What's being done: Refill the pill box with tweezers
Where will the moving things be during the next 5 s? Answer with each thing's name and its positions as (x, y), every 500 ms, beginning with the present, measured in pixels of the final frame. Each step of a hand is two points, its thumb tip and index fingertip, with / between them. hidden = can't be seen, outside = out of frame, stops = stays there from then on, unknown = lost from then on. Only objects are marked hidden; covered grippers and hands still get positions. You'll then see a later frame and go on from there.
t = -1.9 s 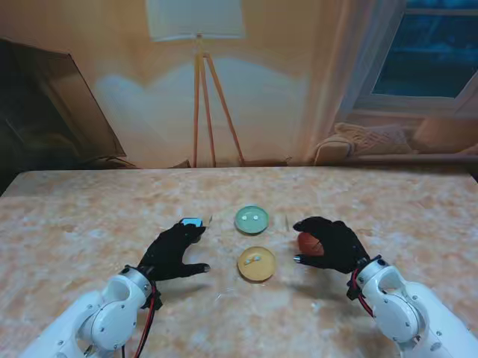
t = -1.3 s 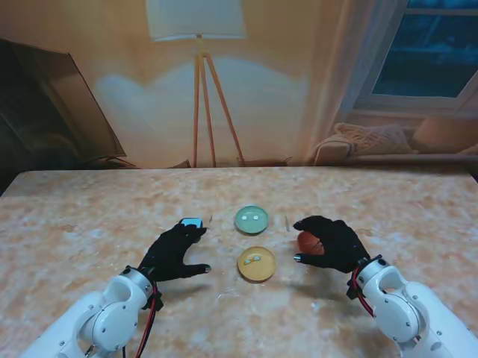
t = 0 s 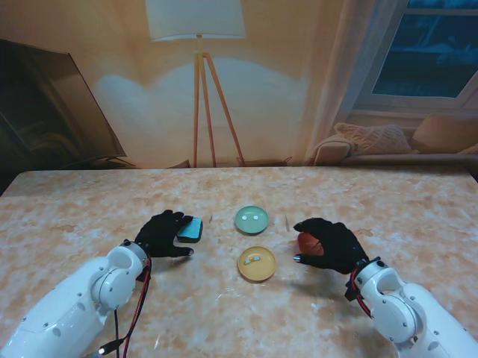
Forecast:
black pill box with blue lid: (190, 230) (190, 230) (190, 229) (190, 229) (194, 236) (203, 246) (211, 256) stops
left black-gloved robot hand: (193, 252)/(193, 218) (193, 247)/(194, 215) (194, 243)/(196, 215) (196, 244)/(193, 213) (201, 251)/(198, 219) (209, 263)/(206, 229) (218, 274)/(214, 239) (219, 278)/(218, 242) (219, 279)/(219, 241) (213, 278)/(210, 236) (211, 279)/(208, 240)
right black-gloved robot hand: (294, 258)/(294, 227) (296, 257)/(297, 227) (297, 255)/(297, 226) (297, 254)/(297, 225) (297, 254)/(298, 224) (299, 254)/(300, 224) (301, 254)/(302, 223) (302, 253)/(303, 221) (302, 252)/(303, 220) (301, 253)/(302, 221) (300, 254)/(299, 223)

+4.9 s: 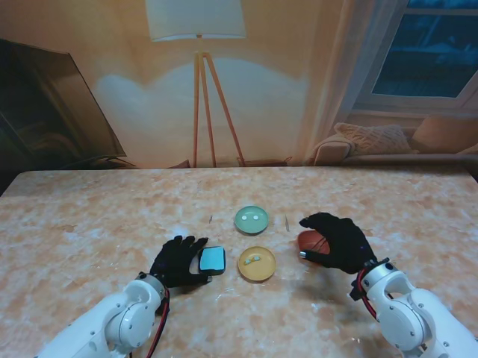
left black-gloved robot hand: (211, 279)/(208, 239) (211, 278)/(208, 243) (211, 278)/(208, 244) (211, 278)/(208, 245) (210, 279)/(207, 246) (209, 279)/(206, 247) (208, 280)/(205, 248) (208, 280)/(205, 247) (208, 280)/(204, 248) stops
right black-gloved robot hand: (300, 254)/(300, 223) (295, 254)/(293, 226) (270, 253)/(267, 235) (246, 251)/(242, 244) (238, 256)/(234, 248) (230, 261)/(226, 252) (223, 263)/(220, 254) (222, 256)/(217, 247) (217, 251)/(212, 244) (210, 247)/(206, 241) (207, 245)/(204, 239)

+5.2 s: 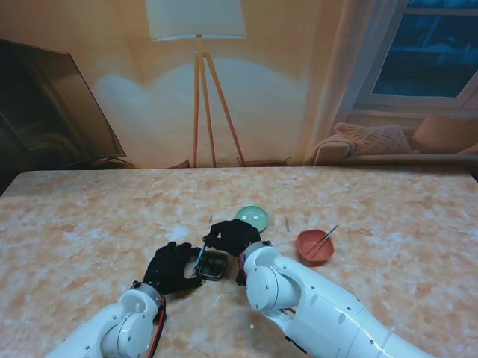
left black-gloved robot hand: (205, 282)/(200, 250) (196, 277)/(189, 248) (201, 261)/(196, 230) (205, 251)/(200, 219) (207, 249)/(201, 217) (208, 247)/(200, 217) stops
right black-gloved robot hand: (206, 244)/(204, 239) (218, 233)/(220, 228) (262, 232)/(261, 218) (298, 237)/(295, 217) (317, 246)/(313, 229) (320, 247)/(316, 233) (322, 248)/(315, 236) (324, 249)/(317, 239) (323, 250)/(316, 242) stops

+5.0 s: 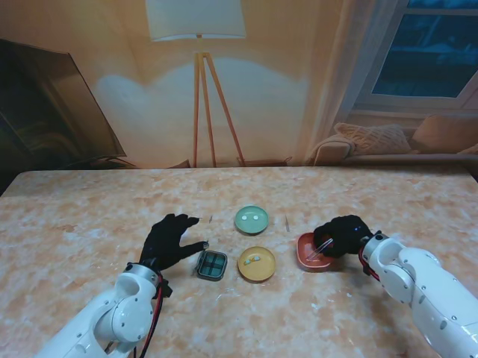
metal tweezers: (323, 246) (326, 244) (334, 240) (337, 234) (322, 234) (293, 246) (273, 252) (271, 252) (270, 252) stops
left black-gloved robot hand: (208, 245)/(199, 219) (208, 245)/(200, 221) (208, 245)/(200, 221) (206, 245)/(197, 221) (198, 245)/(190, 220) (190, 243)/(181, 219) (186, 243)/(178, 219) (185, 244)/(176, 221) stops
right black-gloved robot hand: (323, 252)/(317, 245) (326, 249)/(320, 242) (331, 244)/(328, 237) (334, 238)/(332, 231) (318, 238)/(317, 230) (292, 251)/(289, 243) (275, 255)/(271, 248) (273, 254)/(270, 248) (272, 254)/(269, 248) stops

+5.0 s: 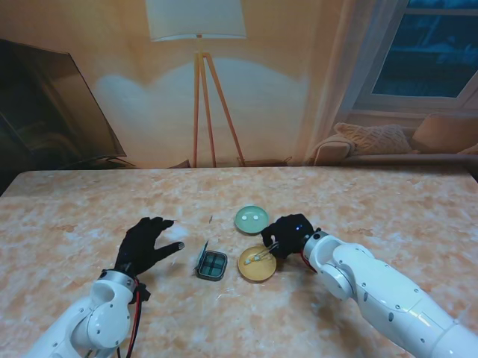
metal tweezers: (267, 250) (268, 250) (268, 250) (268, 251) (268, 251) (256, 253) (244, 255) (232, 257) (232, 255) (232, 253) (242, 248)
small pale pill: (256, 258) (256, 258) (256, 258) (256, 259) (256, 260) (244, 261) (231, 264) (219, 266) (218, 269) stops
right black-gloved robot hand: (270, 252)/(267, 245) (270, 252)/(267, 246) (270, 251)/(267, 246) (270, 252)/(267, 247) (270, 252)/(267, 247) (258, 255)/(256, 249) (246, 257)/(244, 250) (235, 260)/(232, 252) (234, 258)/(232, 250) (234, 256)/(232, 247) (245, 251)/(243, 242)

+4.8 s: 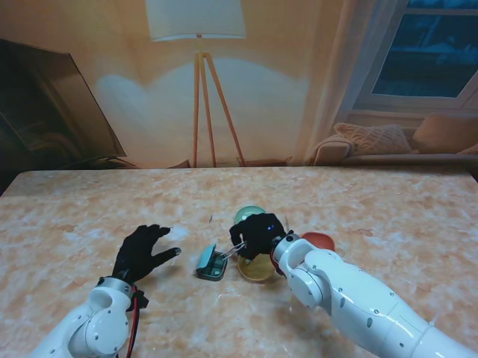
metal tweezers: (235, 249) (256, 247) (263, 251) (262, 252) (259, 253) (258, 253) (257, 253) (254, 250) (242, 252) (232, 257) (232, 256)
small pale pill: (247, 262) (247, 262) (247, 262) (247, 262) (247, 262) (247, 262) (246, 262) (243, 258) (229, 261) (219, 266) (217, 269)
right black-gloved robot hand: (238, 252)/(235, 243) (258, 249)/(255, 240) (265, 253)/(262, 245) (265, 255)/(262, 247) (262, 255)/(259, 247) (261, 255)/(258, 248) (260, 255)/(257, 248) (257, 252)/(255, 244) (243, 255)/(241, 247) (234, 260)/(231, 252) (233, 259)/(230, 250)

